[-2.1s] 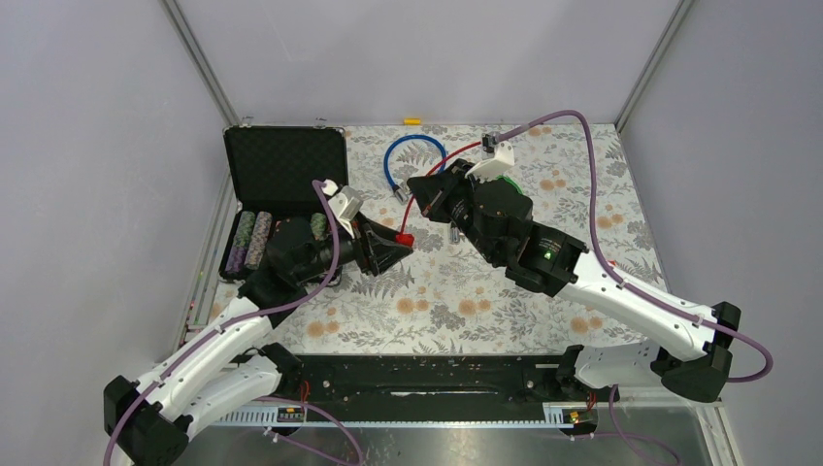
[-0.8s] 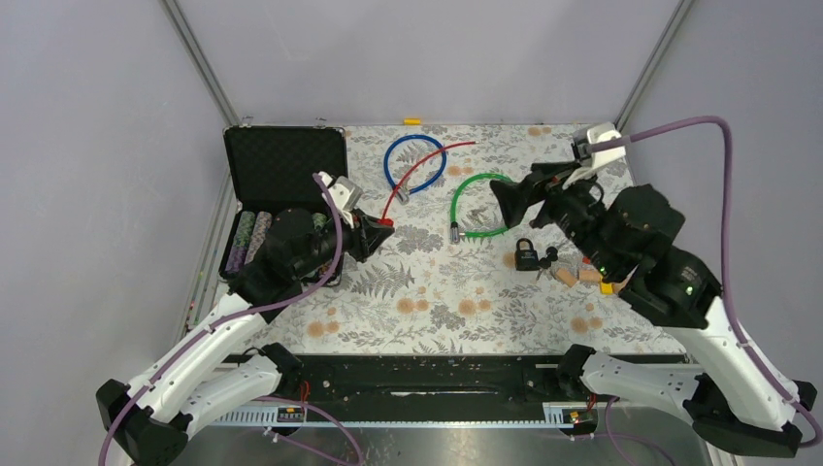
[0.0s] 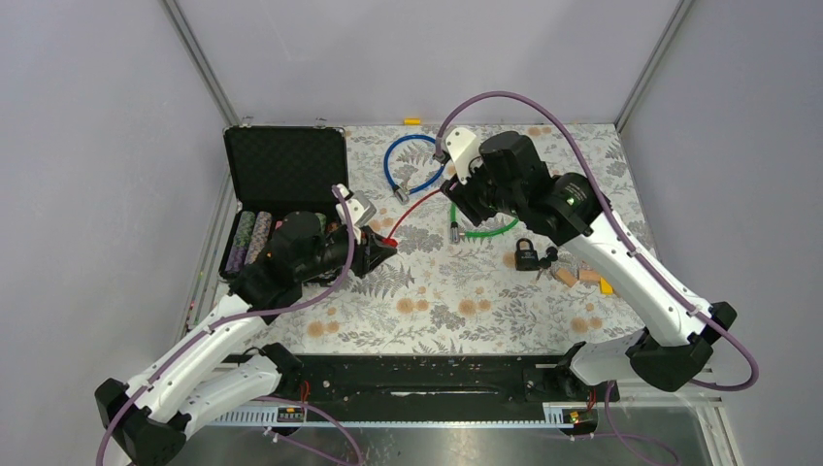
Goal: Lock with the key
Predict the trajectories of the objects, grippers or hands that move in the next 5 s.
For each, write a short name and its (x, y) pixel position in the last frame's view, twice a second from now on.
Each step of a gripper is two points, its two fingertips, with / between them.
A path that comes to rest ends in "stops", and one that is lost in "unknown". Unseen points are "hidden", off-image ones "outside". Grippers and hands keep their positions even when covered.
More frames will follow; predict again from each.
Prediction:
red cable lock: (409, 216) (409, 217) (410, 217) (413, 216) (409, 215) (407, 219) (404, 221) (401, 223) (396, 225) stops
robot's left gripper: (392, 243)/(396, 248) (392, 244)/(396, 249) (391, 246)/(395, 251) (399, 241)/(402, 247) (414, 238)/(416, 245) (416, 234)/(418, 241) (415, 238)/(416, 245) (410, 238)/(412, 245) stops
robot's right gripper: (460, 203)/(477, 183) (467, 195)/(485, 170) (469, 195)/(475, 186) (448, 217)/(448, 217) (410, 205)/(410, 205) (404, 213)/(404, 213) (402, 213)/(402, 213) (400, 215)/(400, 215) (393, 219)/(393, 219) stops

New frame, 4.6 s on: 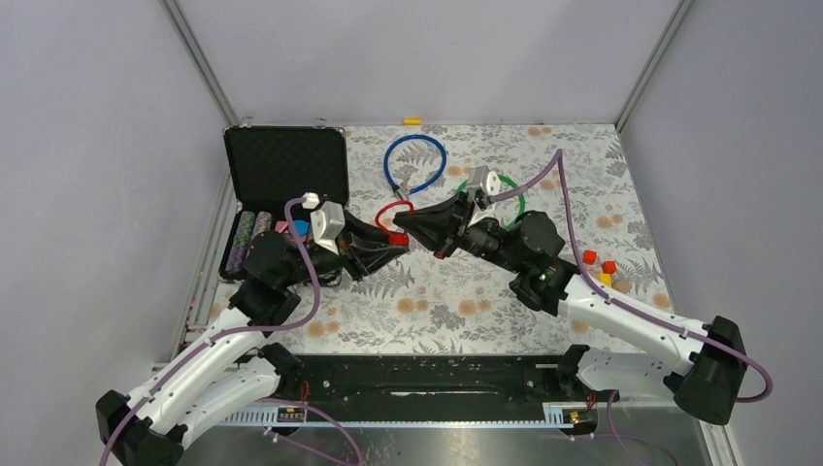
red cable lock: (395, 224) (393, 227) (392, 222) (388, 196) (384, 171) (385, 166) (378, 168) (372, 168) (372, 166) (375, 164) (378, 157)
robot's left gripper: (407, 237)/(409, 245) (406, 237)/(408, 243) (406, 235)/(408, 240) (399, 217)/(402, 222) (396, 197)/(399, 199) (406, 193)/(407, 196) (400, 197)/(397, 202) (397, 196)/(394, 201) (398, 195)/(395, 200) (399, 194)/(397, 199) (400, 186)/(401, 188)
robot's right gripper: (394, 217)/(394, 217) (393, 223)/(393, 223) (394, 220)/(394, 220) (400, 209)/(404, 204) (424, 229)/(440, 206) (398, 238)/(410, 219) (391, 223)/(390, 218) (396, 233)/(390, 217) (387, 227)/(384, 217) (381, 221)/(381, 221) (389, 210)/(389, 210)

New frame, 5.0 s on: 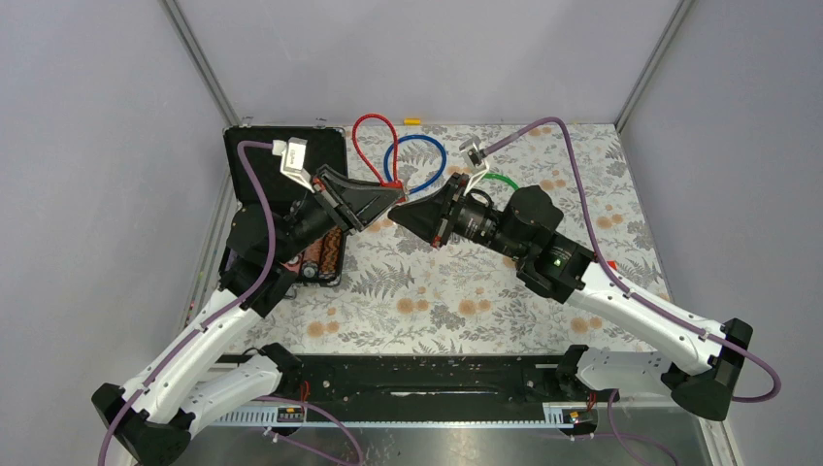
red cable lock: (378, 156) (370, 157) (370, 157) (372, 159) (373, 161) (366, 201) (355, 215) (348, 186) (355, 195) (387, 242) (391, 251)
small silver keys: (392, 216) (390, 218) (390, 215) (392, 222) (395, 229) (403, 262) (404, 264) (414, 279) (419, 279) (418, 259) (412, 264)
robot's left gripper: (400, 186)/(401, 188) (393, 187)/(395, 189) (394, 188)/(396, 191) (396, 189)/(398, 191) (396, 189)/(398, 192) (392, 219)/(394, 223) (385, 223)/(387, 226) (366, 180)/(369, 185) (392, 195)/(396, 197) (396, 265)/(401, 264) (392, 269)/(409, 264)
robot's right gripper: (391, 209)/(391, 209) (388, 235)/(406, 217) (383, 225)/(391, 209) (378, 216)/(382, 208) (381, 214)/(381, 214) (386, 246)/(386, 246) (388, 246)/(388, 246) (407, 291)/(407, 291) (415, 238)/(415, 238) (417, 249)/(417, 249) (408, 257)/(421, 260)

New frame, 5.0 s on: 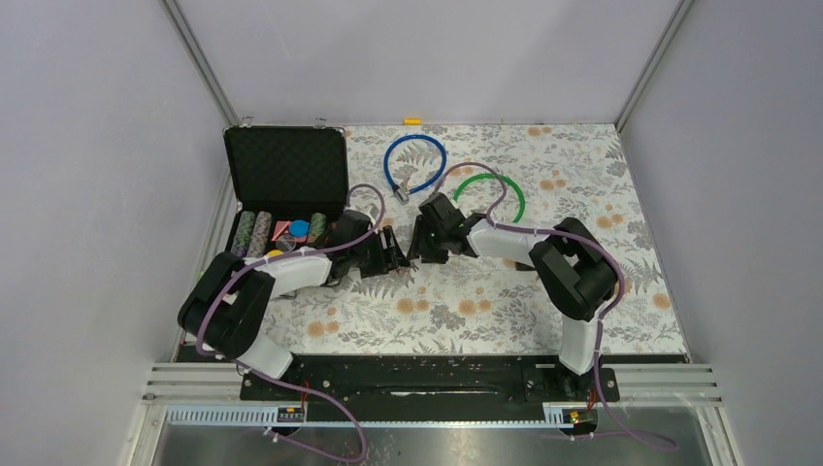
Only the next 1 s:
robot's left gripper: (389, 270)/(408, 264) (349, 262)/(382, 255) (278, 257)/(309, 249)
robot's right gripper: (409, 256)/(423, 259) (468, 218)/(493, 223) (621, 225)/(653, 238)

